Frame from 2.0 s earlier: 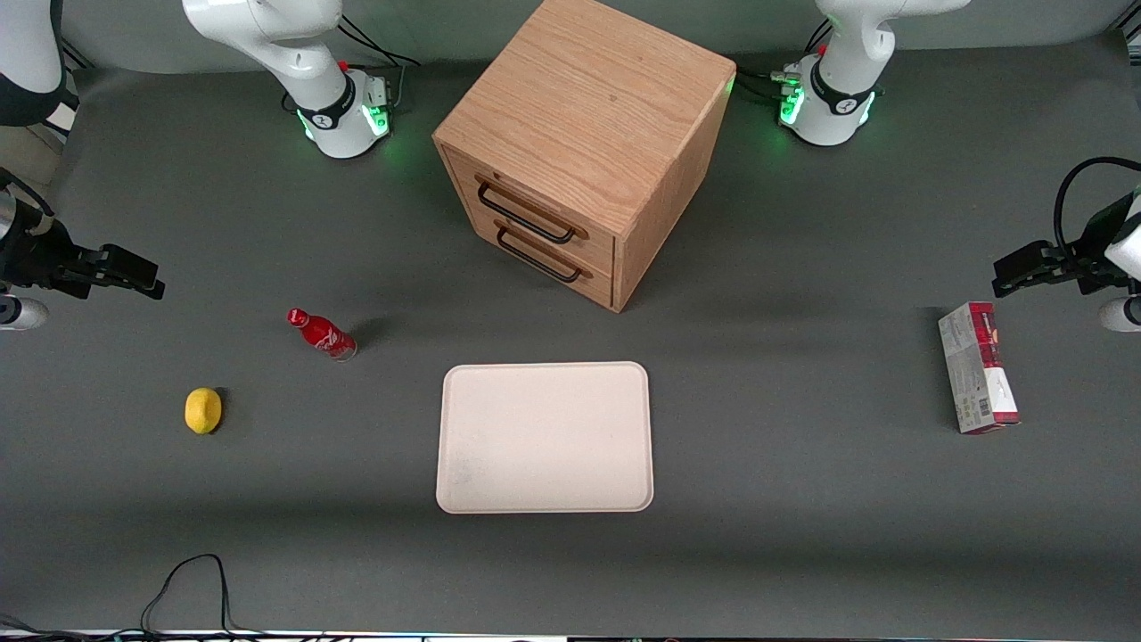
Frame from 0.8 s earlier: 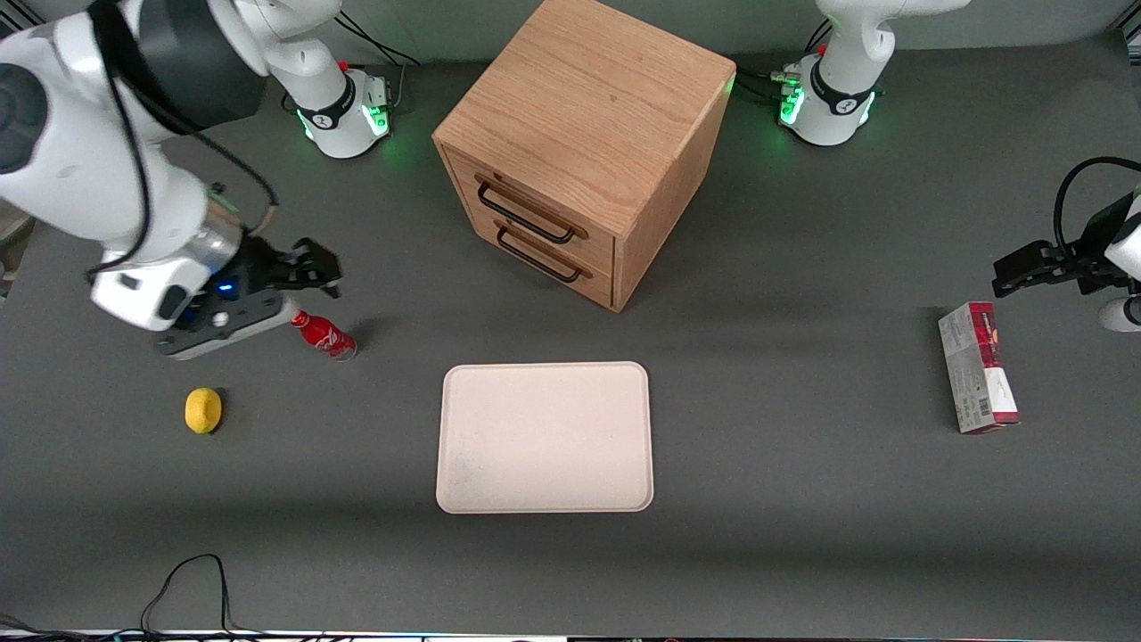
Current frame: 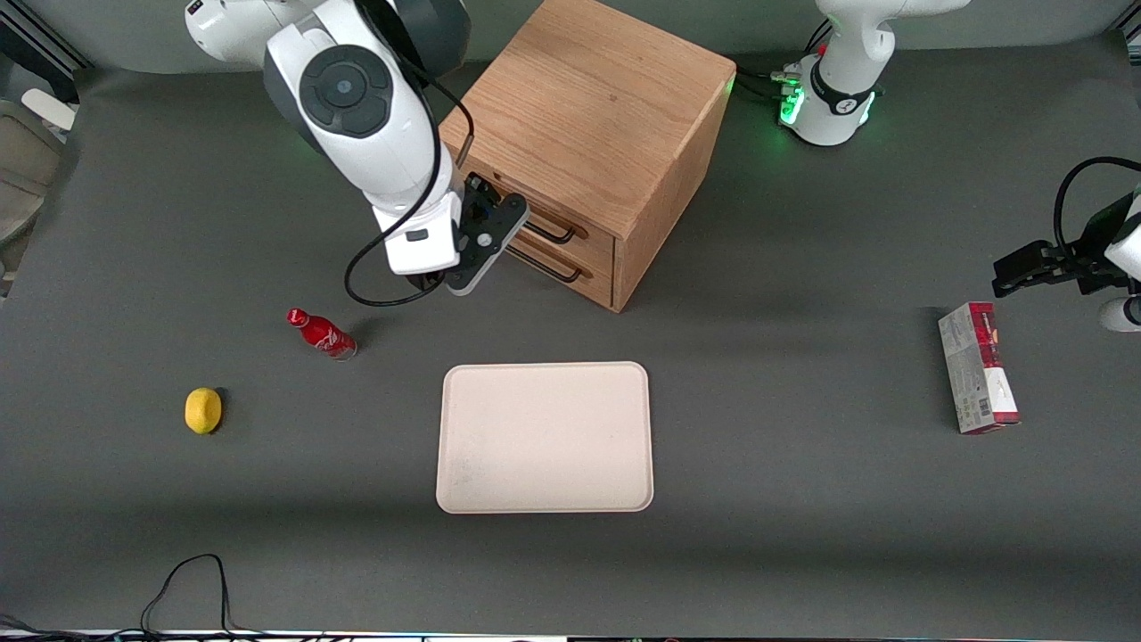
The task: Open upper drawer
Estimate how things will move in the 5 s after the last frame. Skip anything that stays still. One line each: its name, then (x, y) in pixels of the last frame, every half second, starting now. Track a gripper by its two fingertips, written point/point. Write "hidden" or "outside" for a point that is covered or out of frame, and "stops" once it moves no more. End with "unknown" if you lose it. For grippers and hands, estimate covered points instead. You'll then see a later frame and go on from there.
wooden upper drawer with black handle: (569, 146) (569, 146) (569, 146) (569, 146) (569, 146) (569, 146) (569, 146) (567, 148) (564, 154) (552, 172) (537, 195)
gripper: (446, 279)/(486, 229) (468, 269)/(503, 219) (472, 244)/(505, 194) (476, 248)/(509, 199) (486, 254)/(517, 207) (490, 264)/(520, 218) (492, 268)/(523, 222) (494, 273)/(524, 228) (491, 283)/(522, 238) (473, 301)/(505, 257) (454, 328)/(486, 282)

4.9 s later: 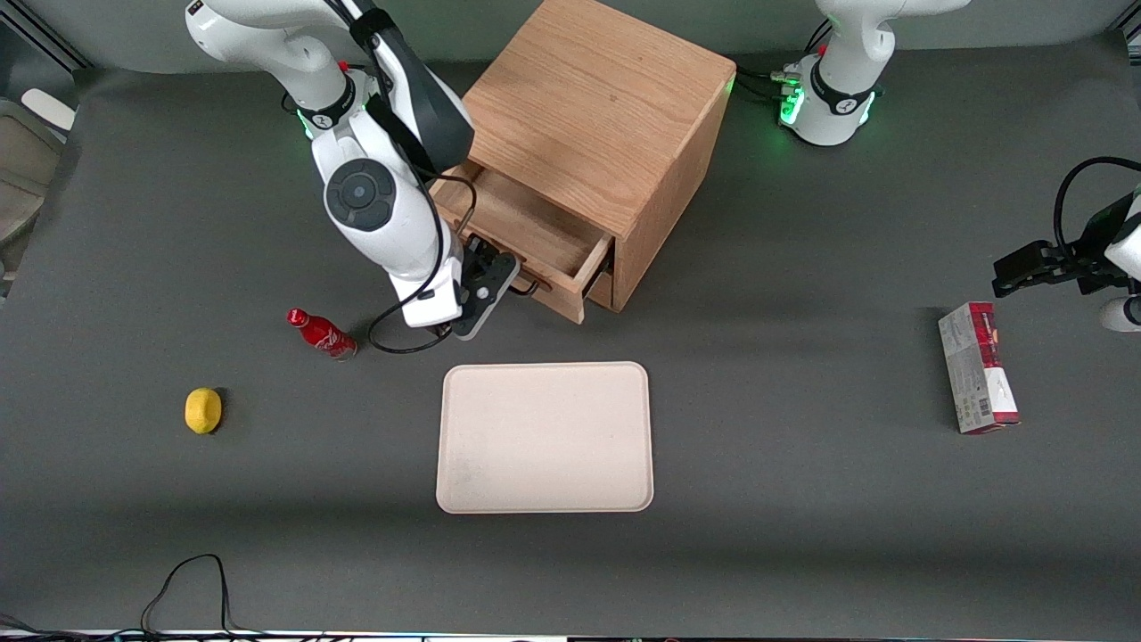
wooden upper drawer with black handle: (540, 191) (524, 215) (507, 242) (500, 252) (494, 262) (490, 269) stops
gripper: (458, 322)/(490, 277) (442, 349)/(475, 302) (418, 374)/(454, 328) (404, 389)/(442, 344) (392, 402)/(431, 358) (386, 405)/(426, 361) (384, 405)/(424, 361) (366, 410)/(410, 364) (340, 389)/(390, 343) (220, 335)/(290, 309) (127, 324)/(201, 316)

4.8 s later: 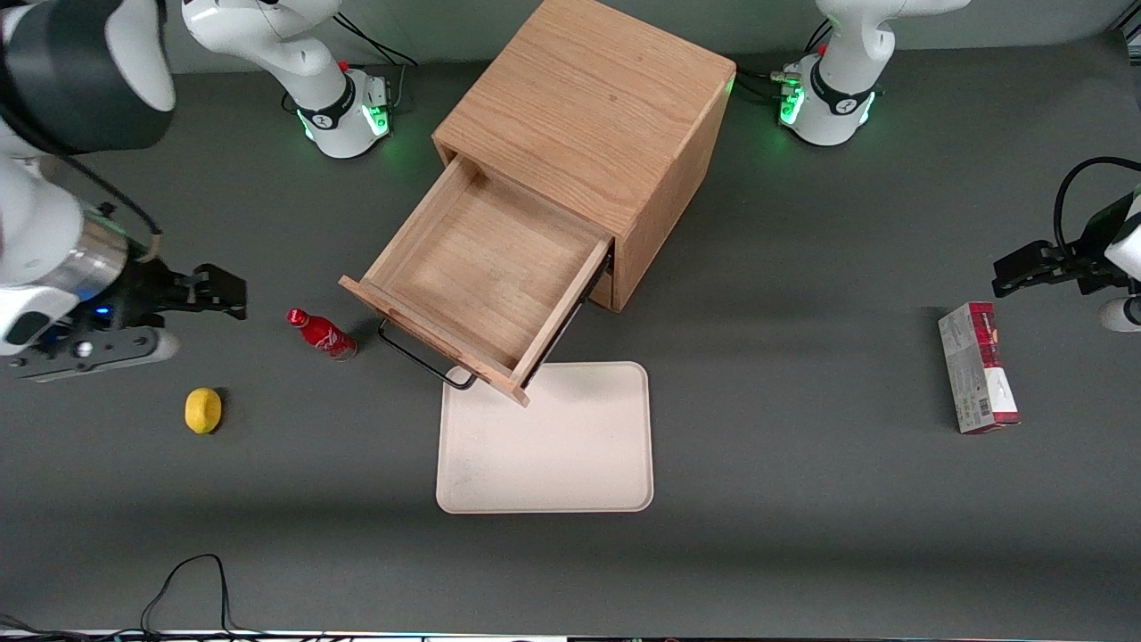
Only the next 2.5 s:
gripper: (165, 327)/(240, 313) (86, 312)/(156, 308) (90, 309)/(157, 305) (85, 310)/(152, 306) (77, 310)/(146, 307) (74, 311)/(143, 309)

